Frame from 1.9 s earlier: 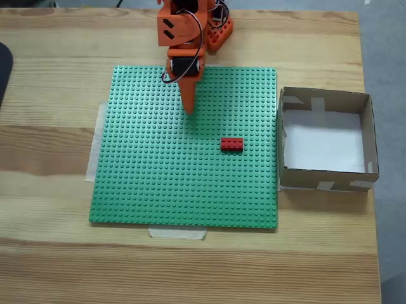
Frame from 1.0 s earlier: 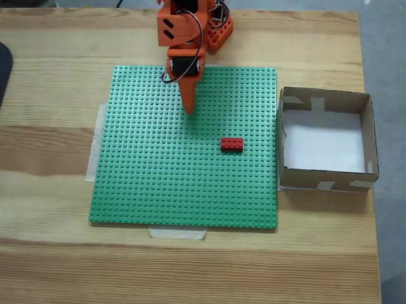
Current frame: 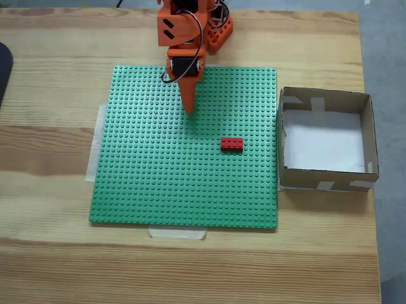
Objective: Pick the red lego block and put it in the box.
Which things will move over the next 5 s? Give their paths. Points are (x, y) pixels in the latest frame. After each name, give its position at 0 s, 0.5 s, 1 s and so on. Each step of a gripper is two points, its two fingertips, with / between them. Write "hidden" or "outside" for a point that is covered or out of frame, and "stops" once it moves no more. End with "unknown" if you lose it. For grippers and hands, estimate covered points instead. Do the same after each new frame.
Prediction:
orange gripper: (189, 113)/(189, 112) (189, 113)/(189, 112) (189, 113)/(189, 112) (189, 112)/(189, 111) (187, 107)/(187, 106) (187, 103)/(187, 101) (197, 105)/(197, 103) (216, 112)/(215, 109) (231, 121)/(230, 116) (236, 138)/(233, 123) (234, 150)/(231, 129)

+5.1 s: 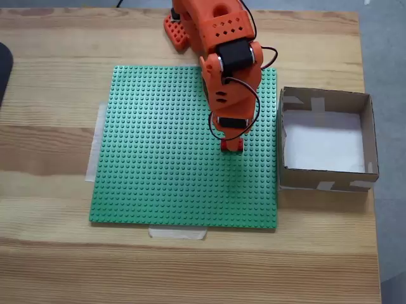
red lego block: (232, 144) (232, 144) (232, 144) (232, 144) (232, 144) (231, 143) (230, 140) (234, 137) (250, 132) (276, 124) (298, 116)
orange gripper: (233, 151)/(230, 130) (229, 153)/(228, 134) (232, 158)/(230, 137) (232, 158)/(230, 138) (232, 155)/(231, 139) (232, 150)/(231, 139) (231, 148)/(229, 137) (234, 145)/(234, 134) (251, 139)/(250, 128) (278, 131)/(275, 121) (302, 122)/(298, 113)

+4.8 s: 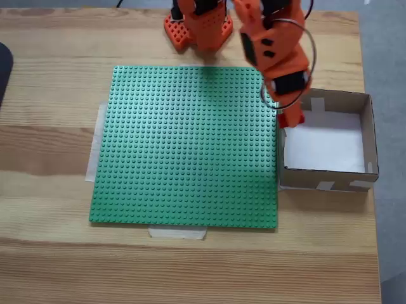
red lego block: (291, 119) (310, 111) (318, 115) (326, 120) (328, 121) (324, 142) (320, 149) stops
orange gripper: (293, 126)/(289, 116) (315, 117)/(310, 108) (323, 121)/(318, 112) (331, 126)/(326, 117) (333, 128)/(327, 118) (333, 129)/(327, 118) (334, 125)/(327, 114) (295, 113)/(290, 103) (245, 107)/(242, 98) (200, 106)/(199, 100) (182, 107)/(182, 104)

